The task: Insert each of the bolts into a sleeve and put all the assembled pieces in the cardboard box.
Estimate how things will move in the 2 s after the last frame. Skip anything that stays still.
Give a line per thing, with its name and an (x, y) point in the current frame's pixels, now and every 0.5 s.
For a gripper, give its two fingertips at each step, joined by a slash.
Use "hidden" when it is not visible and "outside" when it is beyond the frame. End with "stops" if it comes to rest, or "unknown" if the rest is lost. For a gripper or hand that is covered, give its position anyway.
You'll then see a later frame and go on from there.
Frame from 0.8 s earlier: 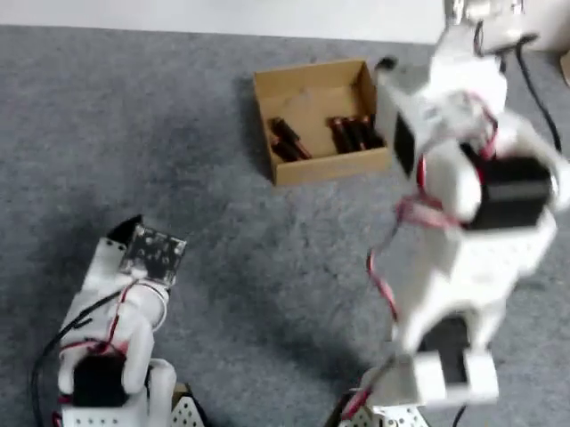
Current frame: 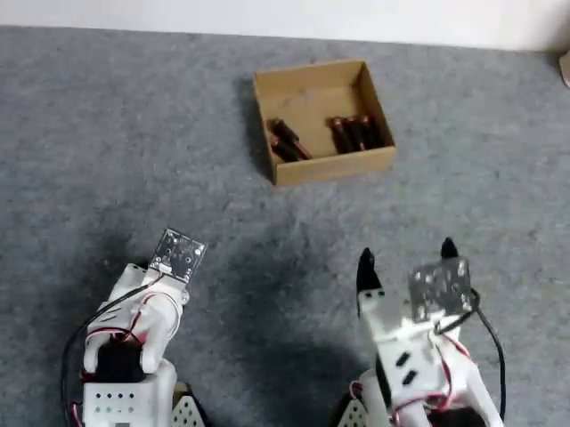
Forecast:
left gripper: (149, 264)/(155, 269) (146, 283)/(152, 285) (142, 302)/(150, 302) stops
right gripper: (367, 248)/(448, 238) (385, 276)/(430, 271) (403, 304)/(411, 305) stops

